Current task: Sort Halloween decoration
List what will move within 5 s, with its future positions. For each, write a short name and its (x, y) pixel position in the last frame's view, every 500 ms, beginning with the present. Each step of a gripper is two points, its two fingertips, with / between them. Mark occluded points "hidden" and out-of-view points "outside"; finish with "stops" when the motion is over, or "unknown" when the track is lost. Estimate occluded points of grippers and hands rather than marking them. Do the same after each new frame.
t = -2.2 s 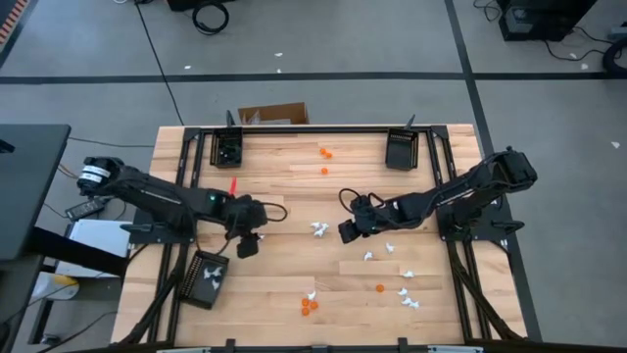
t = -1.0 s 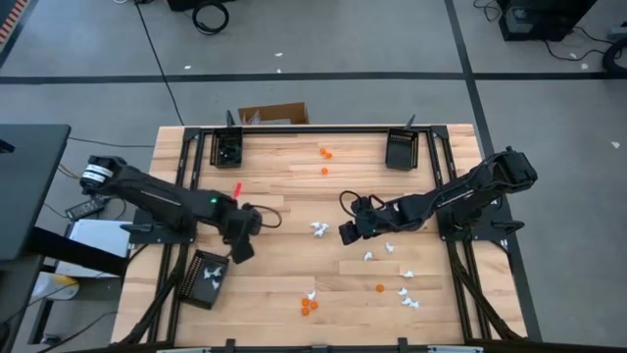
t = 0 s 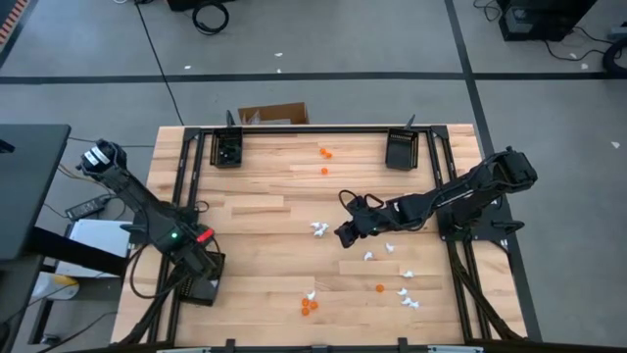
robot's left gripper: (194, 258)/(205, 265) (211, 245)/(220, 254) (282, 206)/(284, 216) (288, 185)/(291, 194) (286, 180)/(290, 189) (285, 181)/(288, 190) (281, 184)/(283, 194) (277, 180)/(280, 190) (275, 179)/(278, 189) (271, 183)/(274, 192) (276, 180)/(279, 190)
robot's right gripper: (335, 232)/(340, 229) (374, 203)/(381, 200) (335, 212)/(341, 209) (321, 225)/(328, 221) (322, 227)/(329, 225) (328, 223)/(335, 221) (329, 216)/(335, 215) (335, 204)/(341, 202) (336, 201)/(344, 194) (337, 206)/(339, 195) (338, 205)/(339, 198)

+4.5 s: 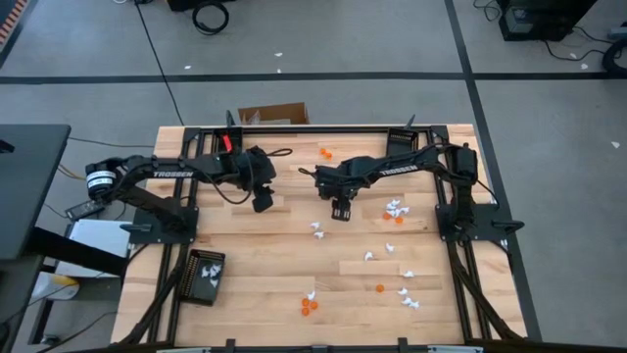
small white ghost: hidden hidden (376, 210) (380, 207) hidden hidden hidden hidden (323, 170) stops
robot's left gripper: (271, 183)/(274, 192) (276, 180)/(279, 190) (278, 179)/(281, 188) (278, 179)/(281, 188) (286, 172)/(289, 182) (288, 170)/(293, 179) (291, 172)/(296, 181) (312, 172)/(314, 184) (313, 163)/(316, 185) (330, 165)/(331, 189) (331, 166)/(332, 183)
robot's right gripper: (337, 206)/(339, 195) (338, 205)/(339, 198) (337, 199)/(338, 197) (357, 198)/(361, 189) (381, 212)/(382, 202) (382, 213)/(383, 204) (373, 208)/(374, 205) (323, 175)/(324, 173) stops

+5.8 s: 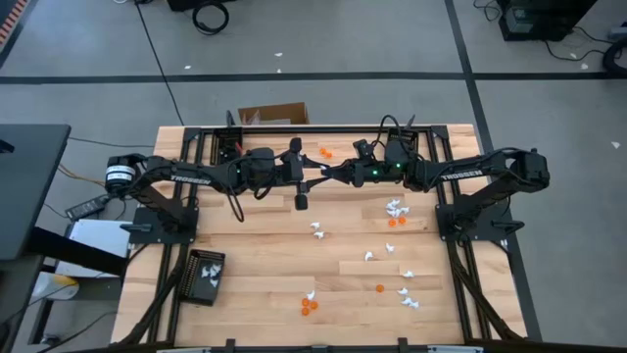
small white ghost: (322, 169) (322, 169) (322, 169) hidden hidden hidden hidden hidden hidden hidden (202, 262)
robot's left gripper: (330, 166)/(331, 177) (330, 163)/(332, 180) (331, 168)/(332, 176) (319, 162)/(321, 170) (289, 187)/(291, 193) (252, 179)/(261, 183) (243, 183)/(252, 184) (242, 184)/(249, 185) (229, 207)/(233, 209) (203, 252)/(207, 254) (203, 264)/(214, 270)
robot's right gripper: (321, 173)/(321, 172) (321, 173)/(321, 173) (321, 173)/(321, 173) (328, 167)/(329, 165) (345, 196)/(351, 193) (342, 202)/(348, 199) (342, 200)/(348, 197) (341, 200)/(347, 197) (342, 200)/(347, 197) (342, 197)/(348, 193) (343, 194)/(348, 191)

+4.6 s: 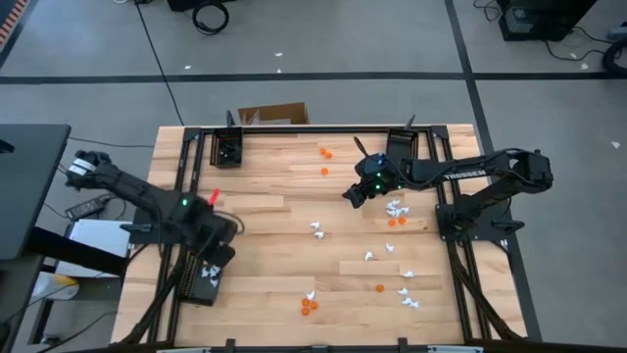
small white ghost: (315, 226) (315, 226) (315, 226) (315, 226) (316, 226) hidden hidden hidden (196, 282) stops
robot's left gripper: (206, 260)/(210, 263) (213, 263)/(225, 269) (294, 221)/(297, 229) (319, 219)/(317, 231) (318, 223)/(316, 232) (313, 219)/(313, 222) (230, 256)/(229, 259) (204, 268)/(204, 274) (222, 258)/(223, 267) (282, 224)/(283, 231) (322, 223)/(321, 231)
robot's right gripper: (342, 196)/(348, 192) (343, 195)/(348, 191) (342, 205)/(347, 201) (353, 215)/(358, 212) (360, 214)/(366, 211) (360, 212)/(366, 209) (360, 205)/(367, 202) (361, 194)/(367, 191) (361, 193)/(367, 191) (364, 204)/(371, 201) (374, 214)/(381, 210)

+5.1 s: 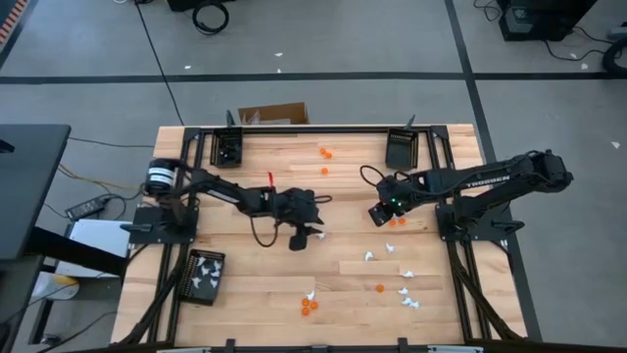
small white ghost: (320, 235) (320, 235) (321, 235) hidden hidden (207, 287) stops
robot's left gripper: (324, 225)/(322, 233) (323, 233)/(321, 241) (321, 236)/(320, 241) (289, 225)/(289, 229) (209, 262)/(209, 267) (206, 266)/(215, 276) (293, 256)/(293, 268) (320, 272)/(316, 285) (326, 291)/(321, 303) (313, 284)/(309, 296) (301, 272)/(299, 284)
robot's right gripper: (375, 215)/(382, 211) (377, 219)/(385, 216) (377, 221)/(385, 217) (376, 217)/(383, 215) (375, 210)/(383, 207) (374, 220)/(380, 214) (365, 222)/(369, 215) (373, 237)/(379, 234) (378, 253)/(385, 251) (376, 263)/(383, 261) (367, 278)/(373, 276)

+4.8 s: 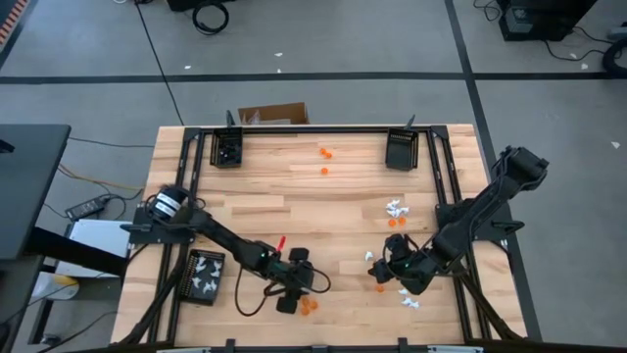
robot's left gripper: (309, 281)/(307, 293) (296, 269)/(294, 280) (280, 261)/(279, 272) (217, 257)/(218, 268) (197, 266)/(200, 276) (201, 267)/(214, 277) (255, 240)/(263, 248) (281, 213)/(288, 222) (285, 209)/(292, 218) (284, 198)/(291, 207) (253, 145)/(265, 149)
robot's right gripper: (369, 273)/(375, 271) (366, 280)/(372, 278) (366, 281)/(372, 278) (364, 275)/(371, 272) (373, 268)/(379, 264) (397, 245)/(404, 235) (393, 250)/(398, 241) (391, 254)/(396, 246) (388, 248)/(389, 246) (369, 234)/(370, 233) (357, 217)/(361, 214)

